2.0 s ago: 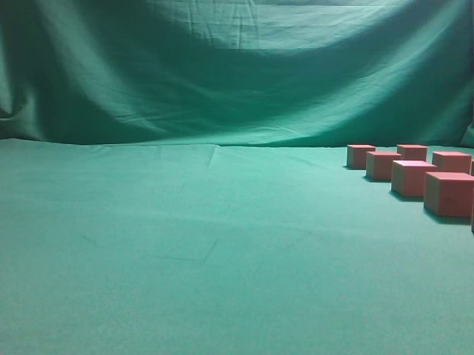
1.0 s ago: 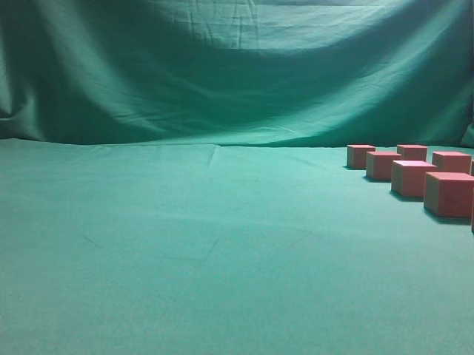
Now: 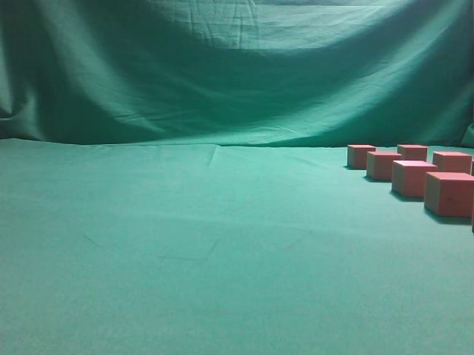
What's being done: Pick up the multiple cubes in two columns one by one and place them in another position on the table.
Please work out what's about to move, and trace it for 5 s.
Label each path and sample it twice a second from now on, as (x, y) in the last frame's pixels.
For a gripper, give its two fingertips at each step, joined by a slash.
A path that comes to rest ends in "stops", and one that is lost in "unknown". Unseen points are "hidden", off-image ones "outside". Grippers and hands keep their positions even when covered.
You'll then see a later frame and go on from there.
pink cube: (473, 210) (473, 210) (473, 210) (473, 210) (473, 210) (473, 212) (472, 184) (414, 110) (306, 103) (291, 157) (287, 168)
black two-finger gripper: outside outside outside outside (468, 155)/(473, 148) (467, 198)/(473, 188) (458, 199)/(473, 187) (387, 125)/(422, 117) (290, 114)/(319, 106) (276, 167)/(303, 159) (272, 177)/(300, 169)

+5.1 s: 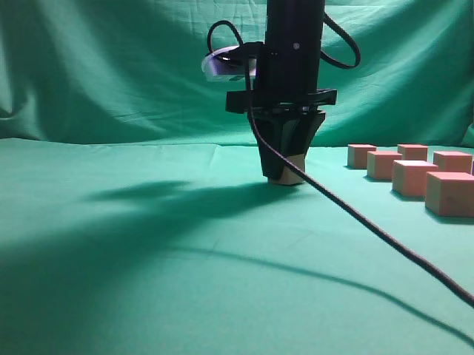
pink cube: hidden hidden hidden hidden hidden hidden hidden (463, 71) (309, 21) (234, 110) (239, 154)
black two-finger gripper: (272, 178)/(299, 169) (265, 180)/(318, 163) outside outside outside outside outside (459, 67)/(468, 61) (294, 26)/(322, 18) (227, 117)/(242, 110) (232, 162)/(245, 154)

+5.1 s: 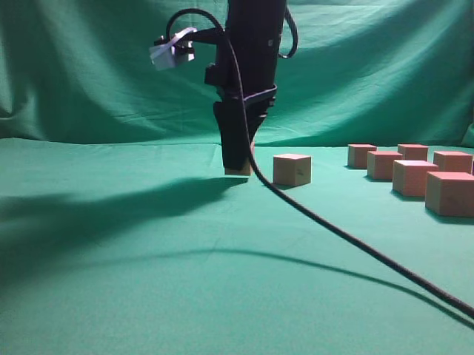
pink cube: (450, 195) (450, 195) (450, 195) (450, 195) (450, 195) (450, 195) (450, 195) (411, 157) (345, 95) (269, 47) (203, 107)
black two-finger gripper: (233, 169)/(246, 161) (236, 174)/(249, 166) (235, 175)/(251, 162) (232, 126)/(256, 109) outside (471, 70)/(473, 67) (443, 121)/(473, 118) (385, 130)/(434, 127) (320, 85)/(366, 79) (246, 52)/(289, 46) (184, 112)/(220, 110)

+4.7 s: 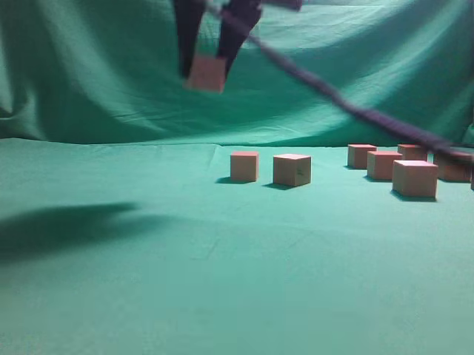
pink cube: (206, 73) (200, 134) (200, 164) stops
black two-finger gripper: (185, 78)/(224, 77) (183, 140)/(217, 136) (182, 170)/(216, 165) (182, 171)/(219, 166) (181, 172)/(218, 165) (167, 170)/(218, 163) (146, 81)/(196, 79) outside outside outside outside

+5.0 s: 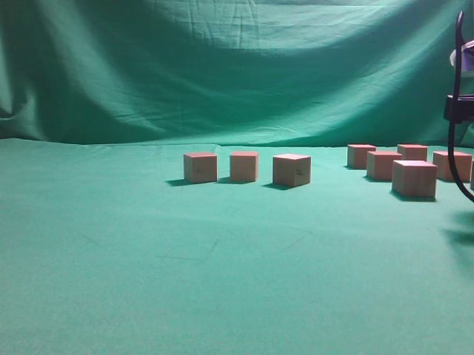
pink cube: hidden hidden (276, 14) (183, 122) (171, 148) (169, 162) (174, 164) (175, 175) stops
black two-finger gripper: outside outside (246, 21)/(292, 31) (159, 135)/(201, 142) (148, 160)/(188, 167) (147, 174)/(184, 180) (153, 176)/(190, 182) (154, 185)/(193, 189) (151, 167)/(235, 172) (254, 139)/(326, 142) (357, 112)/(416, 112)

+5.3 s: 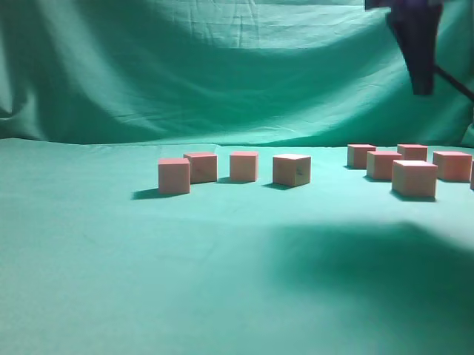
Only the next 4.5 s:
pink cube: (414, 178) (414, 178) (414, 178) (401, 155) (296, 137) (214, 161) (185, 166) (159, 145) (179, 172) (184, 184)
black two-finger gripper: (423, 95)/(473, 93) (393, 132)/(459, 131) (389, 171)/(440, 170) (383, 158)/(419, 153) (278, 139)/(311, 133) (196, 165)/(229, 157) (167, 169)/(201, 161) (140, 147)/(175, 141) (162, 177)/(195, 167) (167, 189)/(199, 179)

